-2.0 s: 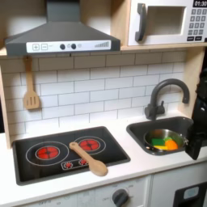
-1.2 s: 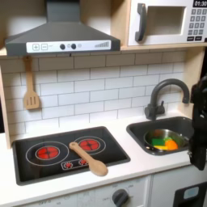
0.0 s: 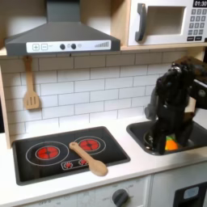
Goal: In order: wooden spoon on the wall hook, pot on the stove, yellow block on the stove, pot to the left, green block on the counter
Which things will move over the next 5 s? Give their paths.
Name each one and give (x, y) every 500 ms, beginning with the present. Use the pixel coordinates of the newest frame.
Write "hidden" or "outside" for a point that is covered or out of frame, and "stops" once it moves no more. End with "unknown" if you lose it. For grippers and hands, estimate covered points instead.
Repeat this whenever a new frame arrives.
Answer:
wooden spoon: (90, 159) (90, 159) (90, 159) (90, 159) (90, 159) (90, 159) (90, 159) (90, 159) (90, 159) (90, 154) (90, 142)
gripper: (168, 142) (146, 135) (123, 132) (108, 131) (99, 138) (89, 148) (83, 155) (84, 153) (81, 152) (82, 147) (83, 131)

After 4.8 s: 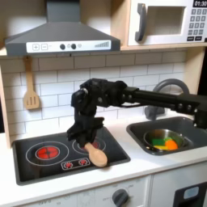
wooden spoon: (90, 148) (89, 134) (86, 122) (82, 110) (80, 98) (81, 90) (82, 89) (81, 88) (77, 90) (74, 90) (74, 87)
gripper: (83, 138) (82, 121) (79, 107) (76, 98) (75, 92) (76, 81) (77, 80) (77, 83) (73, 85) (70, 83) (72, 78)

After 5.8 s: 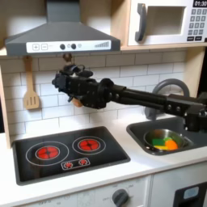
wooden spoon: (73, 82) (74, 81) (76, 80) (77, 78) (77, 78) (76, 80) (75, 81) (75, 81) (75, 81) (71, 81) (72, 81)
gripper: (70, 74) (71, 73) (71, 74) (74, 70) (72, 71) (72, 72) (71, 74) (71, 74) (72, 74) (72, 84) (79, 94)

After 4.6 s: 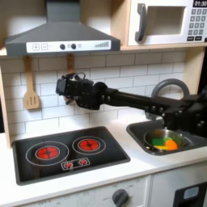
gripper: (72, 84) (81, 96) (87, 108) (91, 110) (98, 93) (88, 81) (85, 65) (74, 47) (68, 44) (75, 43) (79, 43)

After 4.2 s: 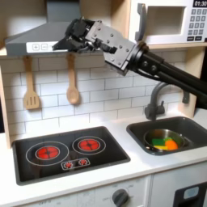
gripper: (70, 42) (77, 44) (78, 44) (76, 43) (73, 41) (74, 37) (74, 37) (74, 39) (74, 41) (71, 39) (71, 38)

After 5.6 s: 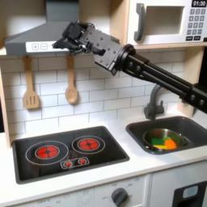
gripper: (70, 43) (71, 45) (86, 56) (104, 69) (116, 88) (132, 104) (145, 114) (153, 119) (156, 126) stops

